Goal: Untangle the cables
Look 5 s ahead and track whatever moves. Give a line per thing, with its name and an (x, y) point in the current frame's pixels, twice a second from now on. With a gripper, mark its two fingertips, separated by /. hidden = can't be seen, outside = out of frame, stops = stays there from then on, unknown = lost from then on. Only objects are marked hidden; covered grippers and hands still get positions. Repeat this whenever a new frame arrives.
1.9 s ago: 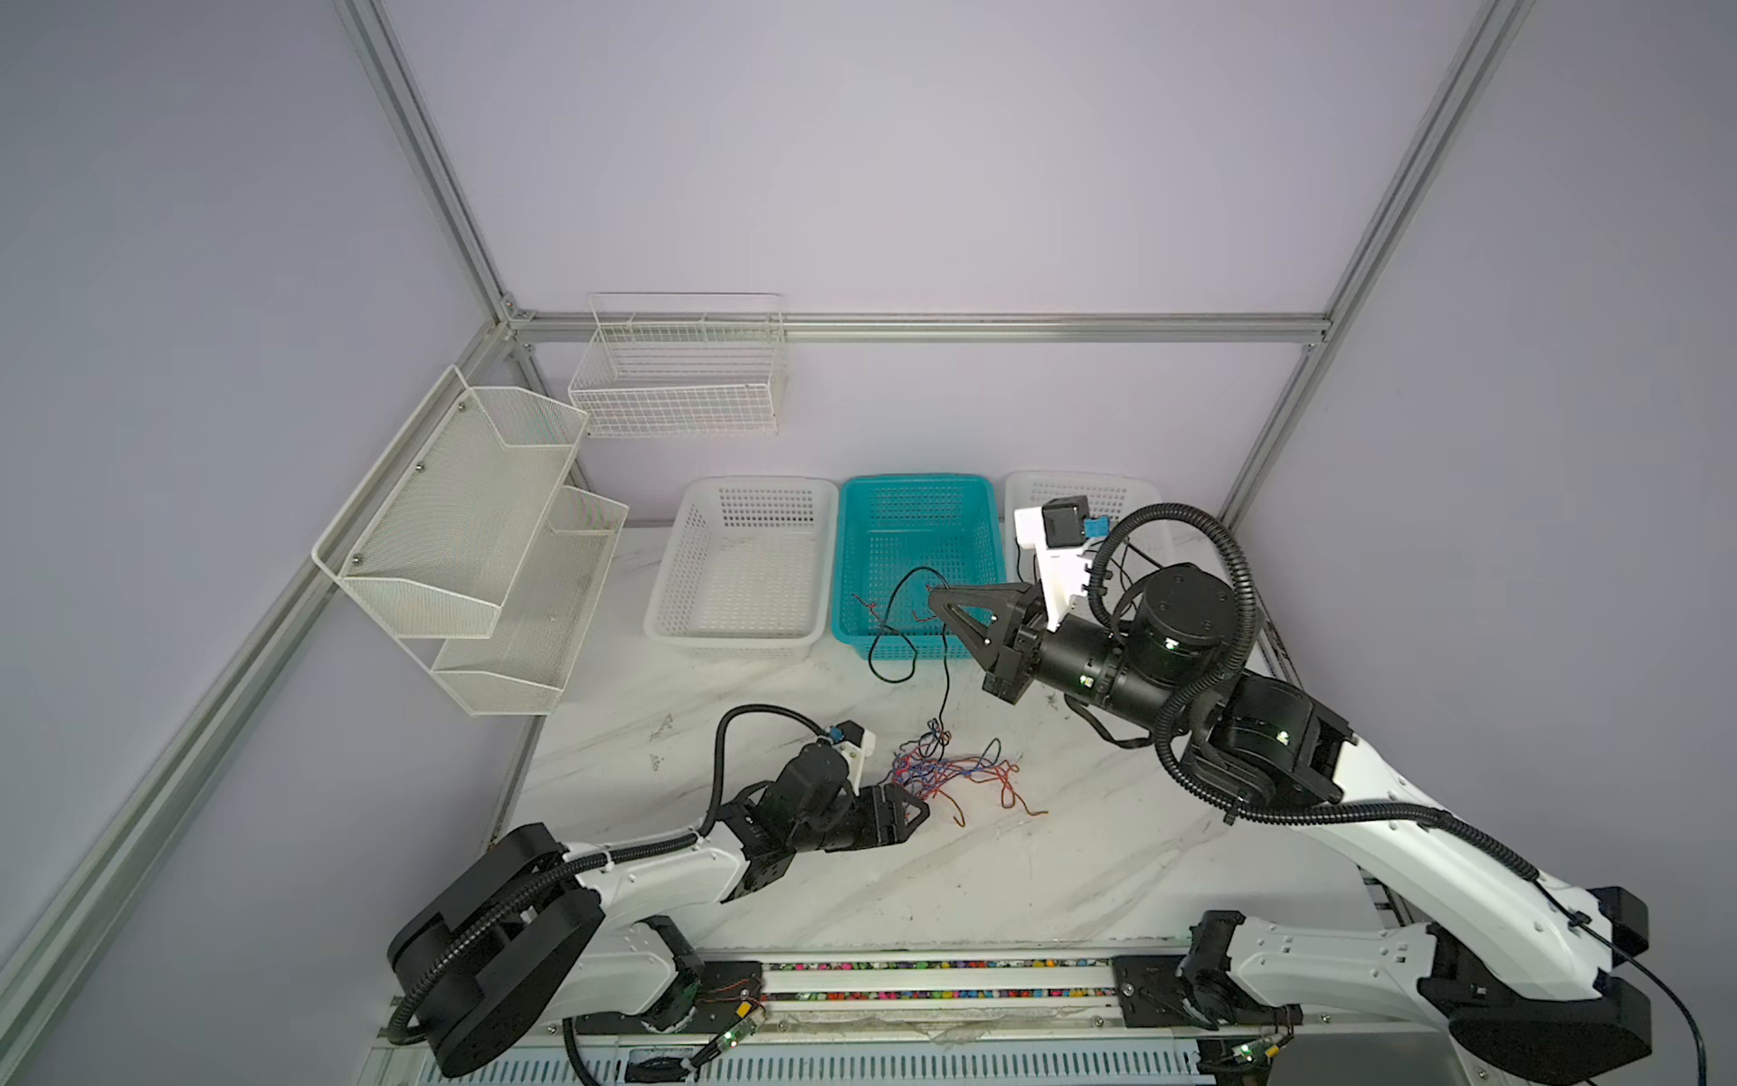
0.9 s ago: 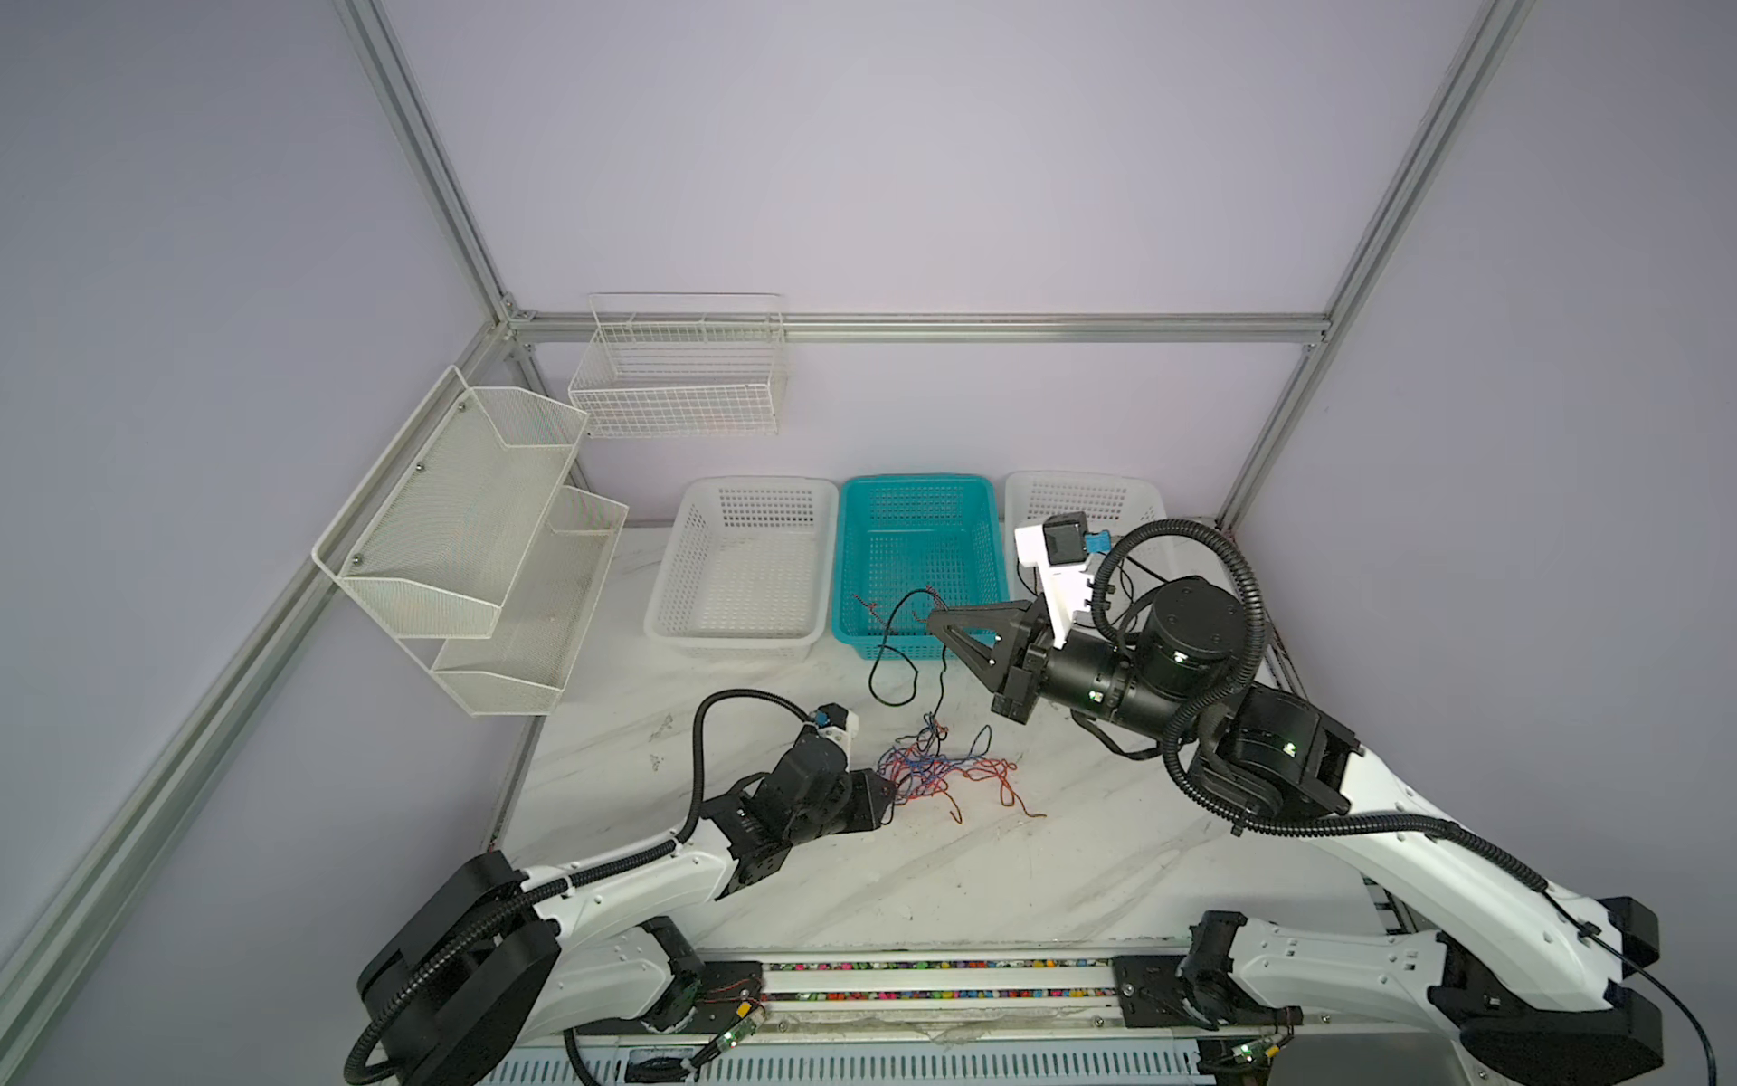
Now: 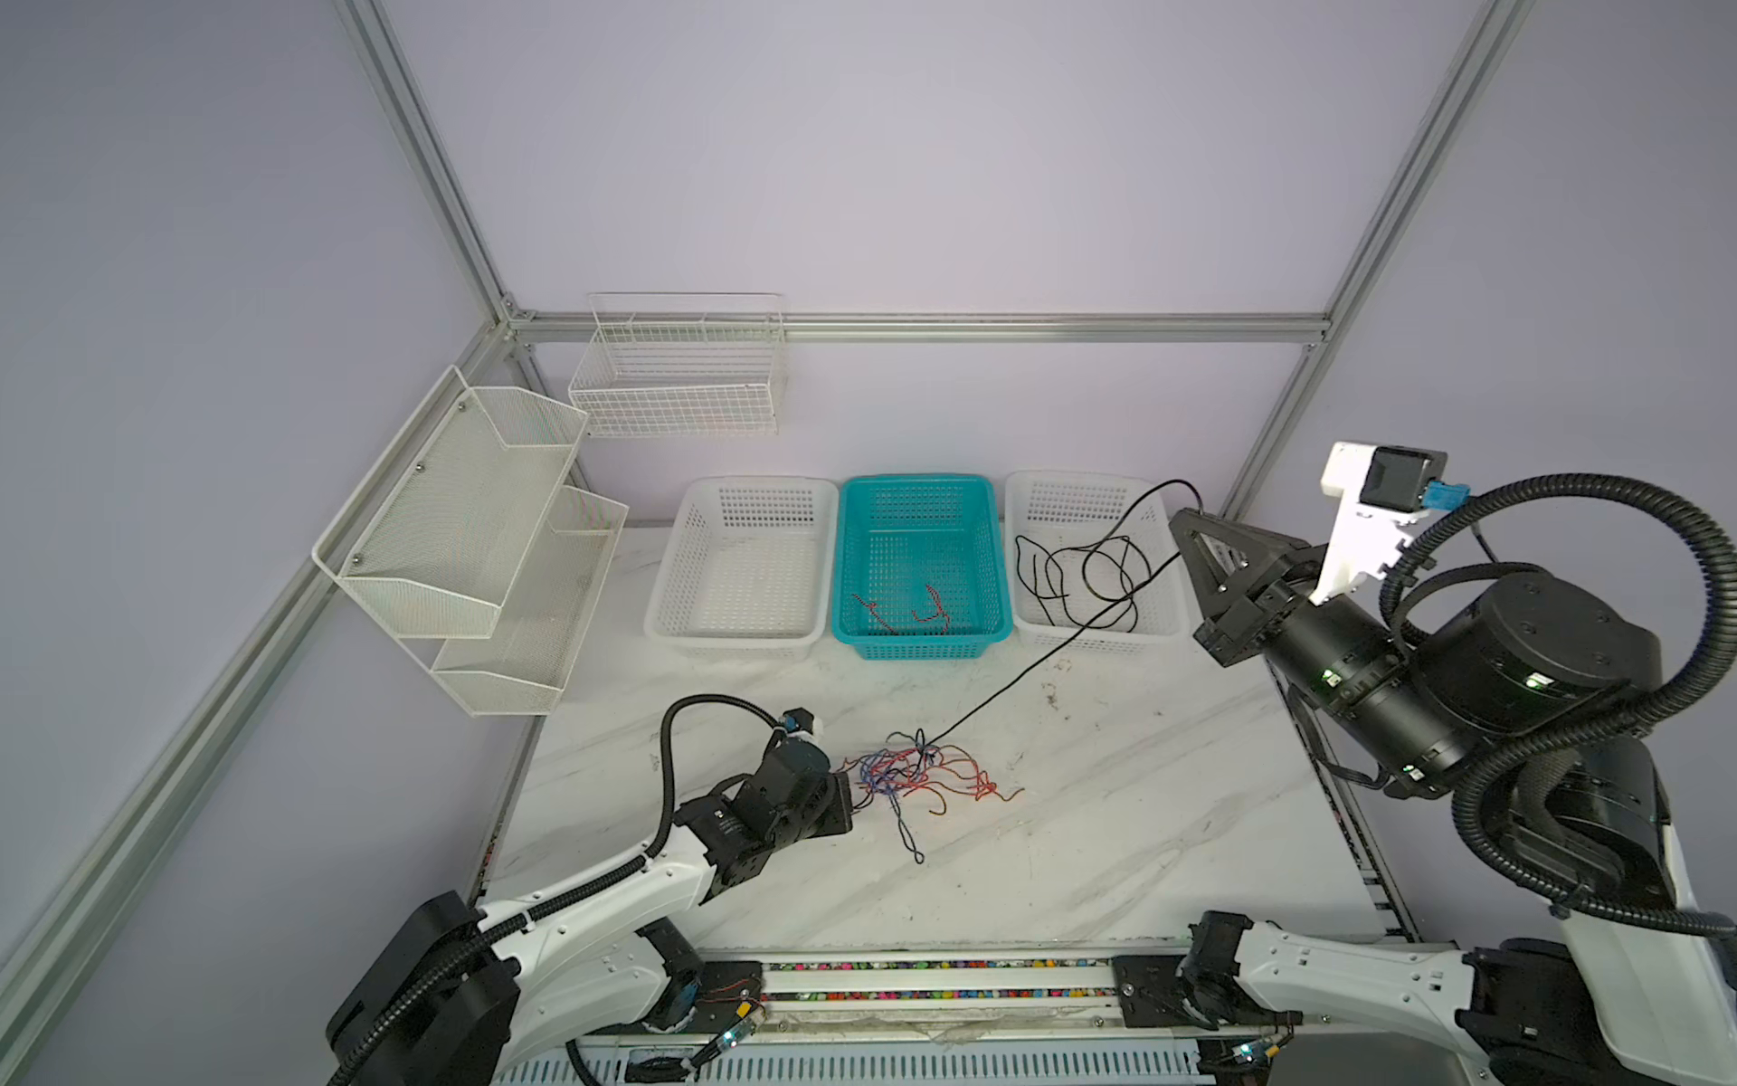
black cable: (1086, 614) (1091, 621) (1021, 747) (979, 807) (972, 809) (987, 790) (1004, 760) (1023, 742) (1046, 738) (1022, 756) (990, 774)
red cable: (928, 776) (921, 771) (914, 775) (907, 778) (902, 778) (911, 768) (932, 744) (955, 722) (968, 714) (970, 761) (964, 796)
blue cable: (896, 787) (896, 782) (894, 790) (893, 793) (892, 794) (896, 789) (909, 771) (926, 748) (939, 737) (937, 775) (928, 809)
robot's left gripper: (845, 794)/(846, 794) (847, 790)/(848, 790) (844, 797)/(845, 797) (846, 797)/(847, 797) (846, 797)/(847, 797) (856, 793)/(856, 793) (869, 781)/(870, 781) (872, 767)/(873, 767) (878, 764)/(879, 764) (858, 776)/(870, 773) (842, 771)/(879, 768)
robot's right gripper: (1174, 517)/(1177, 516) (1187, 525)/(1191, 524) (995, 714)/(999, 712) (928, 803)/(954, 788) (924, 821)/(942, 808) (949, 738)/(951, 737) (991, 696)/(993, 694) (1042, 675)/(1045, 674) (1071, 672)/(1073, 671) (1012, 692)/(1014, 691) (959, 715)/(961, 713)

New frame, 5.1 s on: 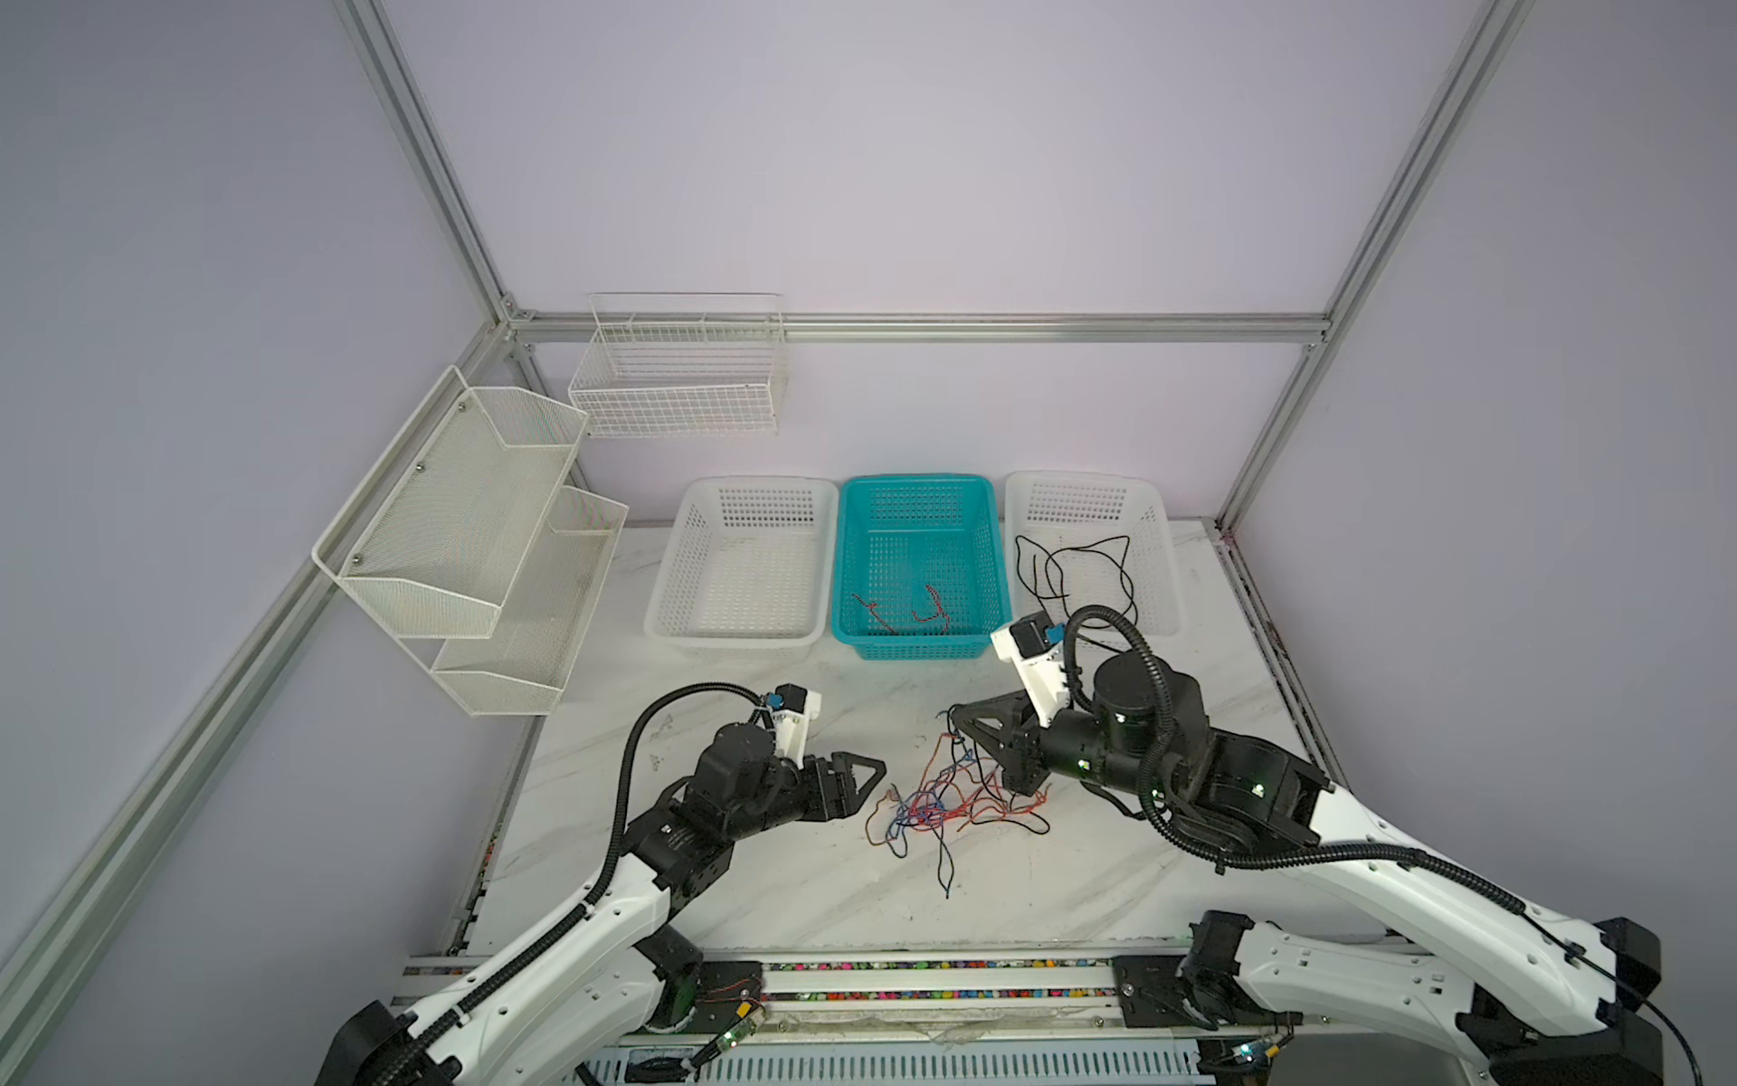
black cable: (988, 776) (963, 780) (946, 769) (932, 758) (922, 755) (918, 759) (912, 760) (923, 753) (953, 744) (971, 737) (975, 725)
red cable: (961, 793) (943, 801) (920, 805) (850, 798) (833, 795) (838, 802) (842, 795) (841, 786) (849, 778) (865, 775) (877, 773)
blue cable: (925, 809) (902, 821) (899, 820) (861, 809) (842, 811) (843, 810) (848, 804) (836, 805) (833, 812) (846, 809) (841, 799)
robot's left gripper: (847, 770)/(883, 768) (881, 768)/(910, 774) (909, 768)/(914, 770) (860, 741)/(861, 741) (846, 747)/(847, 747) (855, 759)/(856, 759) (854, 748)/(855, 748) (828, 739)/(829, 738) (798, 754)/(799, 754) (823, 746)/(824, 746) (817, 741)/(862, 736)
robot's right gripper: (954, 717)/(956, 715) (933, 738)/(934, 736) (928, 746)/(930, 744) (961, 747)/(963, 746) (957, 739)/(958, 738) (920, 759)/(922, 758) (903, 779)/(905, 778) (949, 750)/(951, 750) (1008, 720)/(1010, 720) (1010, 680)/(1012, 680) (1019, 663)/(1020, 661)

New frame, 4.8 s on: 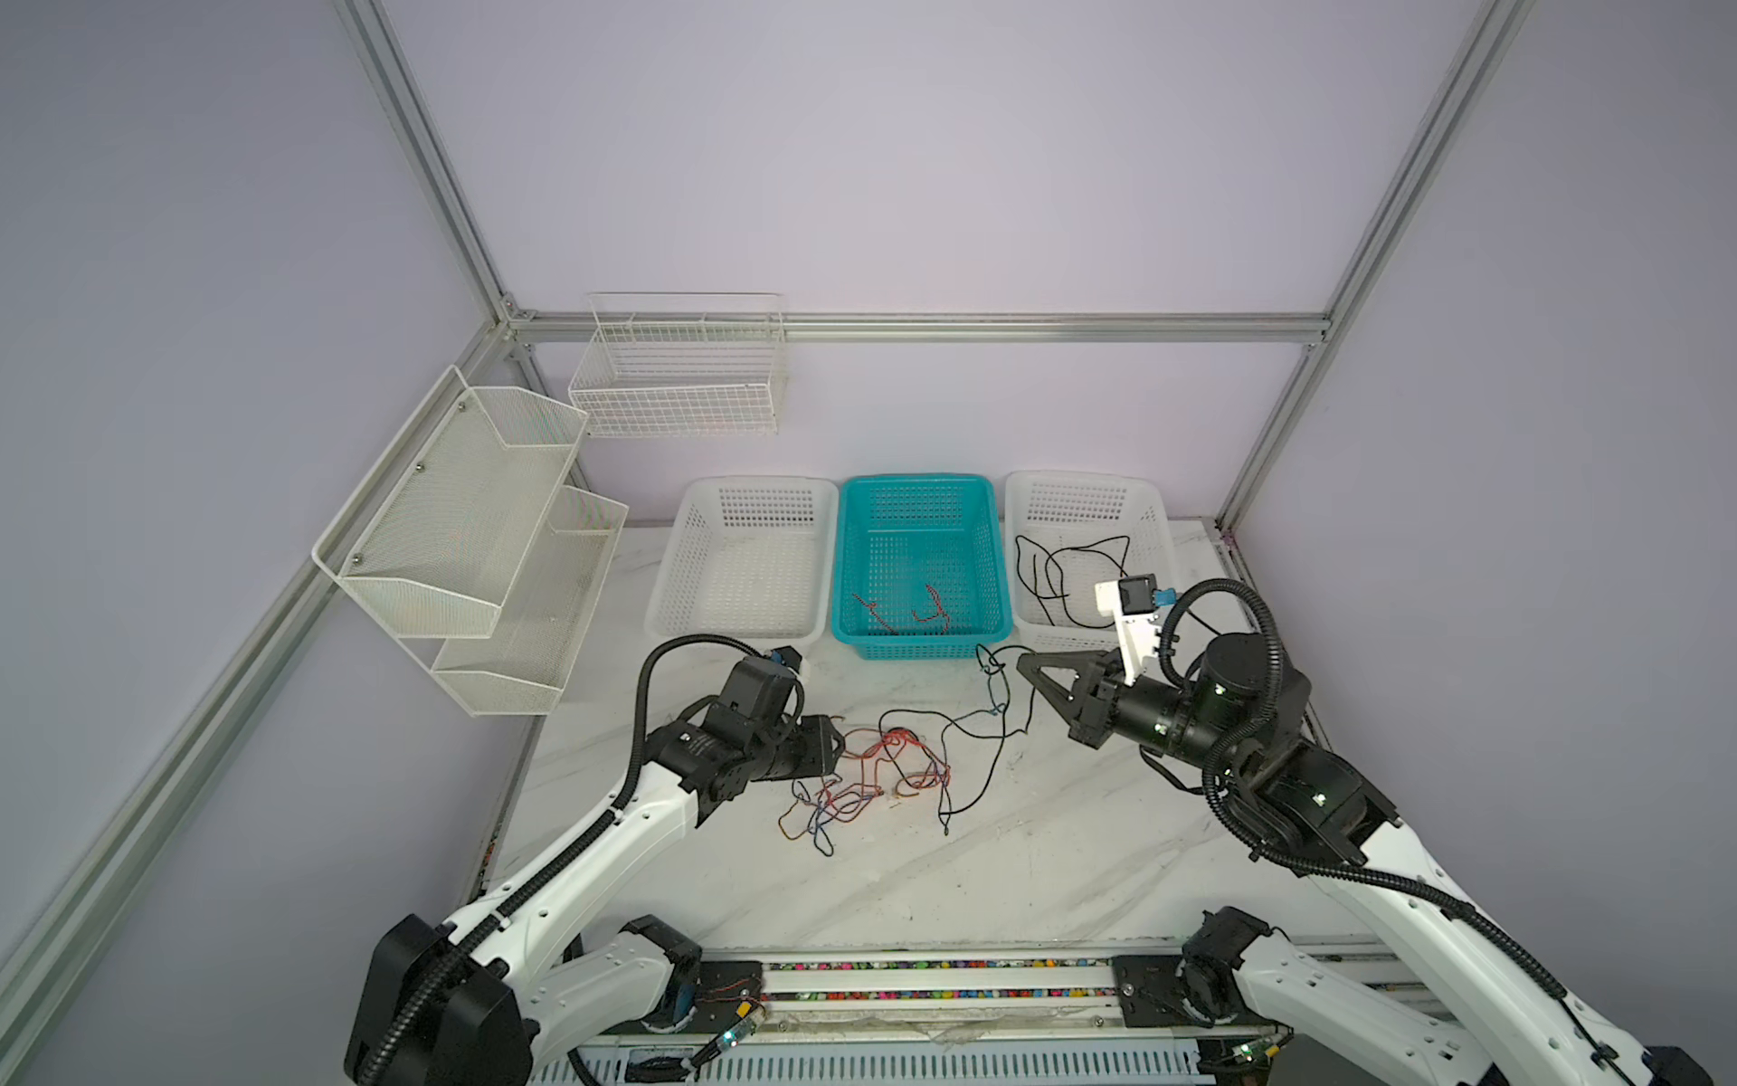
black cable: (977, 719) (972, 733) (976, 742) (977, 742) (987, 735) (995, 695) (1056, 629) (1156, 560) (1259, 460) (1244, 466) (1107, 457)
red cable: (871, 774) (885, 771) (883, 782) (884, 782) (923, 820) (918, 835) (895, 845) stops
blue cable: (836, 804) (850, 793) (850, 793) (852, 791) (871, 800) (879, 816) (873, 844) (868, 857) stops
robot's left gripper: (818, 747)/(844, 744) (855, 699)/(898, 701) (939, 704)/(973, 727) (971, 716)/(990, 730) (986, 723)/(987, 723) (958, 747)/(958, 748) (931, 757)/(932, 757) (921, 754)/(922, 754) (913, 761)/(913, 762) stops
robot's right gripper: (1020, 663)/(1022, 662) (1006, 676)/(1007, 674) (998, 681)/(998, 680) (994, 686)/(994, 684) (999, 685)/(999, 683) (1038, 653)/(1039, 651) (1146, 556)/(1147, 555) (1270, 442)/(1273, 442) (1374, 339)/(1376, 340) (1353, 283)/(1356, 284) (1166, 288)/(1171, 289)

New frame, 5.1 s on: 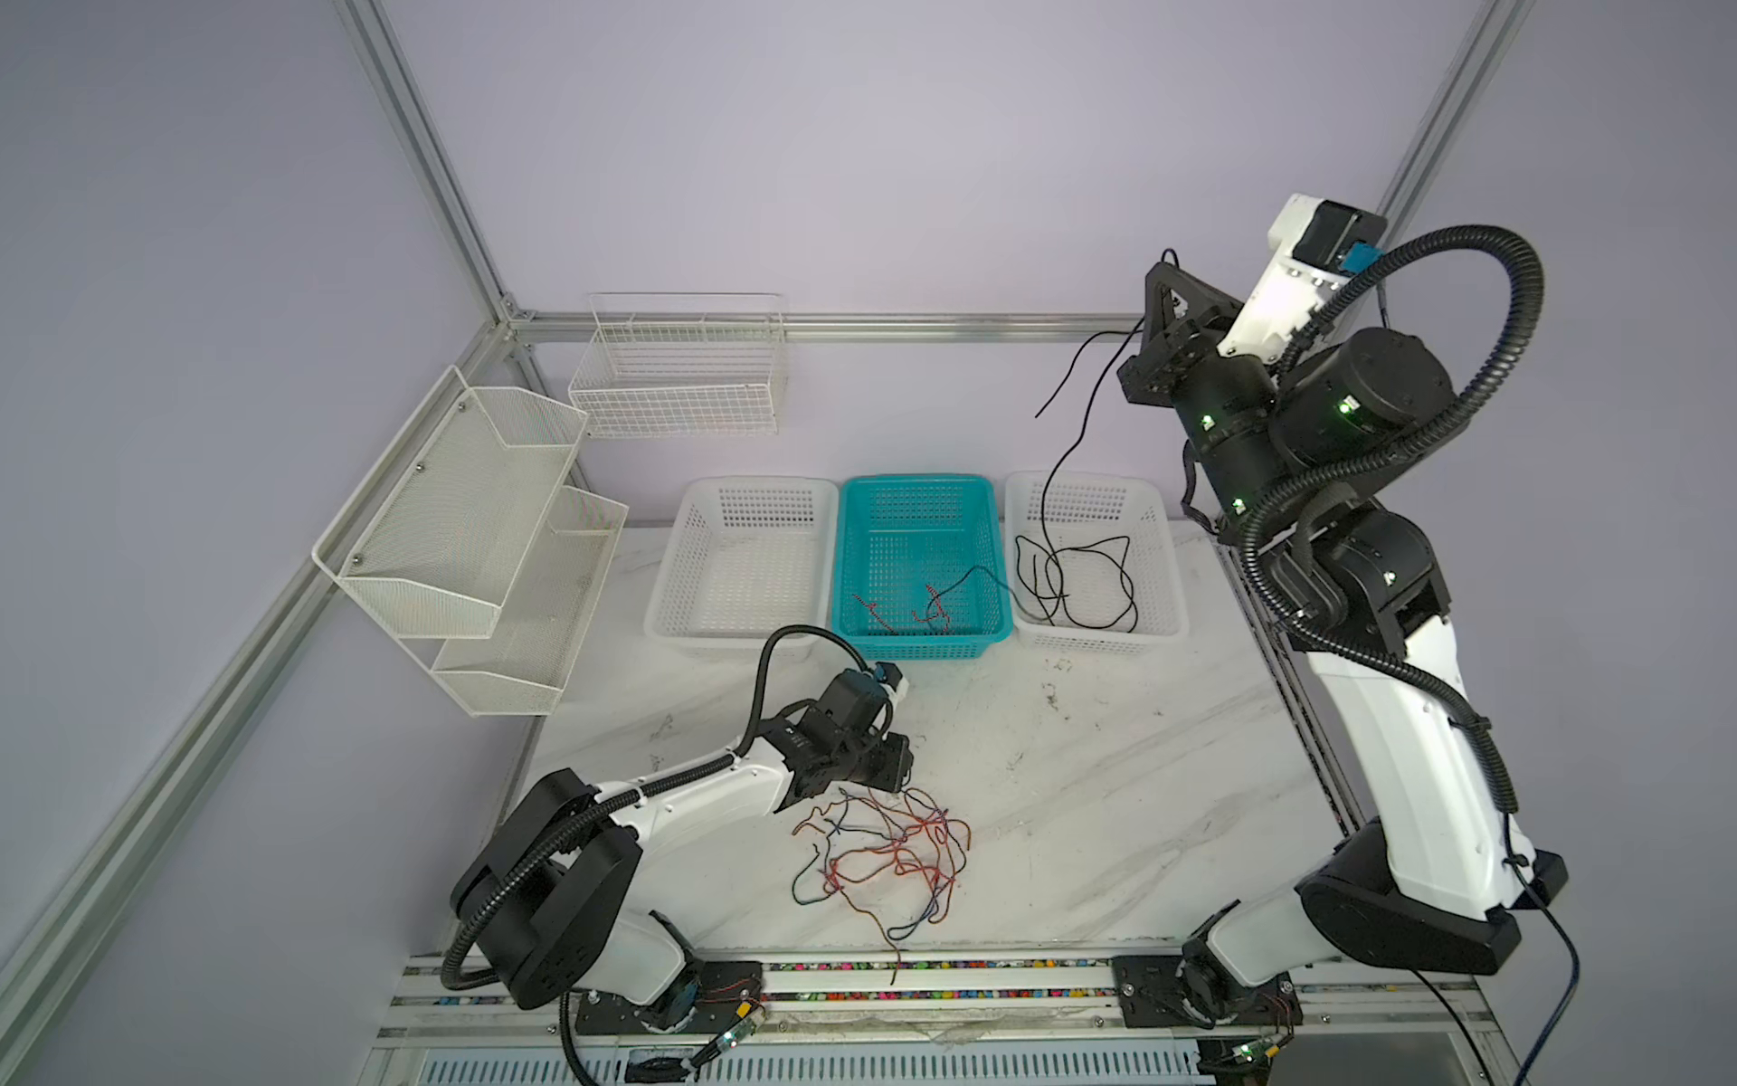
black cable: (1075, 443) (1134, 396) (1113, 502) (1091, 551) (1086, 570) (1078, 576) stops
robot's left gripper: (902, 758)/(911, 760) (901, 752)/(911, 755) (902, 750)/(911, 752) (902, 753)/(912, 755) (903, 752)/(912, 754) (902, 753)/(911, 755) (904, 749)/(912, 750) (896, 709)/(918, 713) (831, 777)/(870, 778) (823, 813)/(859, 811) (829, 810)/(858, 809)
robot's right gripper: (1150, 272)/(1154, 272) (1176, 225)/(1180, 226) (1142, 352)/(1144, 354) (1139, 452)/(1141, 453) (1121, 511)/(1123, 513) (1105, 526)/(1117, 537) (1066, 514)/(1093, 533) (992, 645)/(1022, 647) (949, 806)/(979, 792) (930, 862)/(956, 844) (941, 835)/(944, 833)

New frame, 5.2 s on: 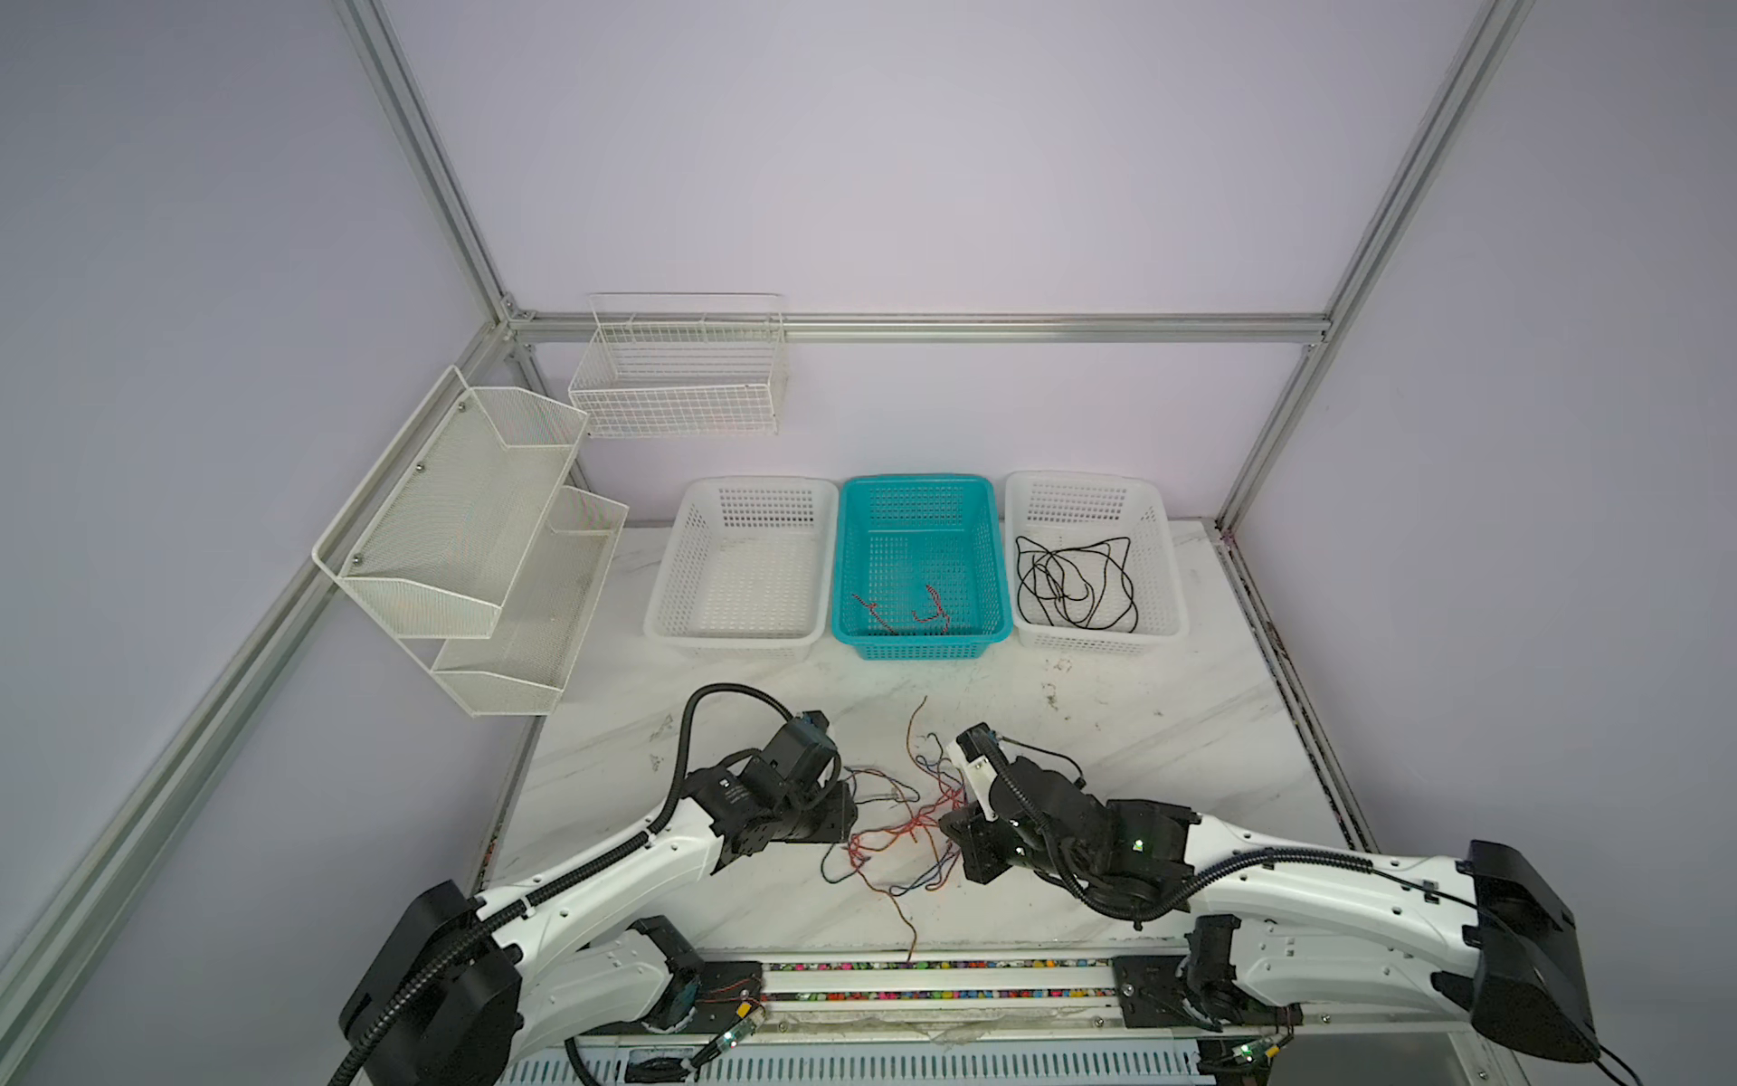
red cable: (907, 828) (912, 785) (917, 768) (923, 785) (919, 777) (925, 763) (933, 744) (930, 745) (934, 755) (920, 749) (917, 744)
blue cable: (890, 823) (901, 782) (904, 768) (909, 790) (918, 793) (928, 782) (937, 768) (939, 765) (939, 771) stops
robot's left gripper: (830, 813)/(856, 813) (839, 812)/(848, 812) (843, 801)/(844, 801) (849, 780)/(859, 779) (869, 772)/(896, 770) (885, 783)/(909, 783) (886, 801)/(910, 799) (890, 799)/(891, 799) (889, 821)/(890, 821) (901, 831)/(902, 831) (912, 826)/(913, 826)
robot's right gripper: (944, 822)/(946, 821) (953, 774)/(955, 773) (971, 751)/(973, 749) (973, 754)/(974, 753) (961, 762)/(963, 761) (967, 759)/(968, 758) (970, 737)/(972, 736) (977, 727)/(978, 726) (978, 722)/(980, 722) (952, 725)/(954, 725) (943, 733)/(944, 732)

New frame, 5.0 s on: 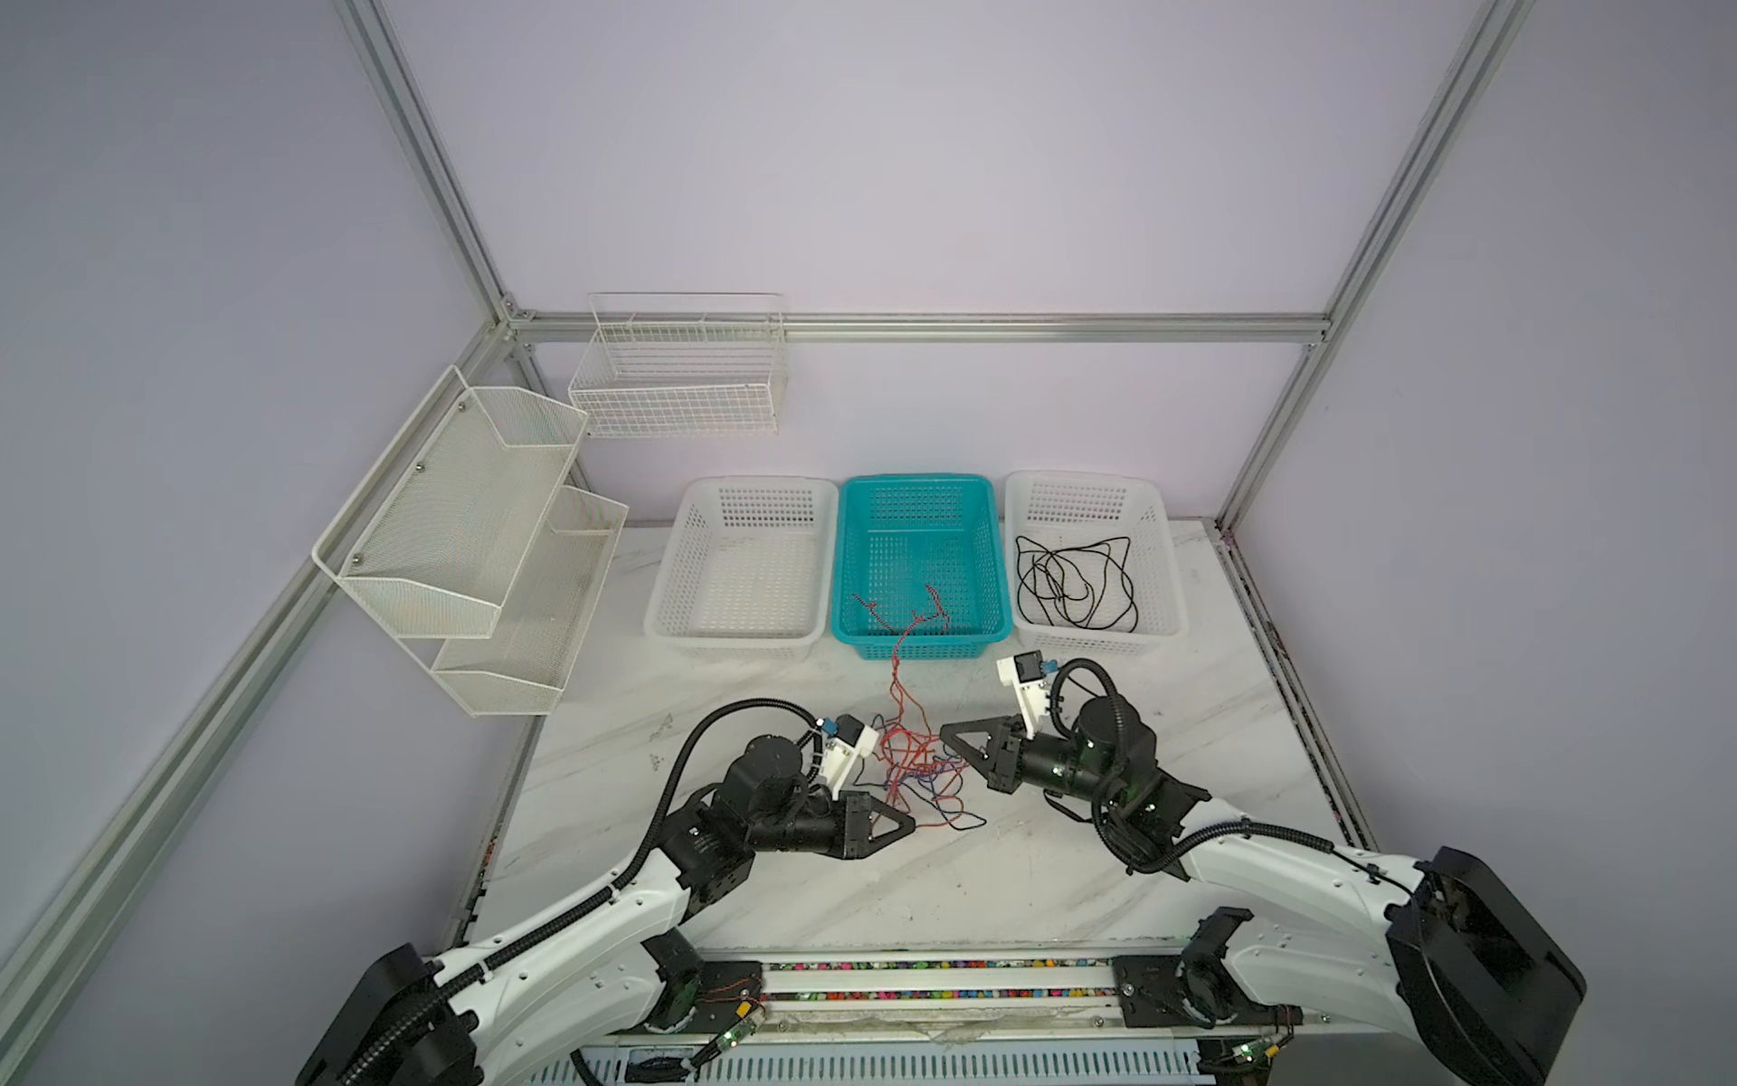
red cable: (917, 744) (917, 747) (922, 744) (930, 750) (939, 764) (947, 778) (955, 736) (948, 711) (935, 710) stops
blue cable: (931, 779) (934, 775) (937, 780) (945, 787) (954, 791) (963, 795) (968, 759) (961, 737) (950, 724) stops
robot's left gripper: (912, 826)/(913, 826) (926, 828)/(926, 828) (921, 835)/(922, 835) (917, 846)/(917, 846) (933, 847)/(933, 847) (947, 837)/(947, 838) (927, 786)/(928, 787) (896, 785)/(897, 786) (883, 763)/(884, 763) stops
robot's right gripper: (943, 733)/(944, 732) (936, 727)/(936, 727) (944, 716)/(945, 715) (958, 719)/(959, 718) (933, 732)/(934, 731) (917, 729)/(918, 728) (969, 705)/(971, 705) (984, 709)/(992, 709) (995, 694)/(1016, 689) (982, 733)/(993, 729) (942, 752)/(953, 748)

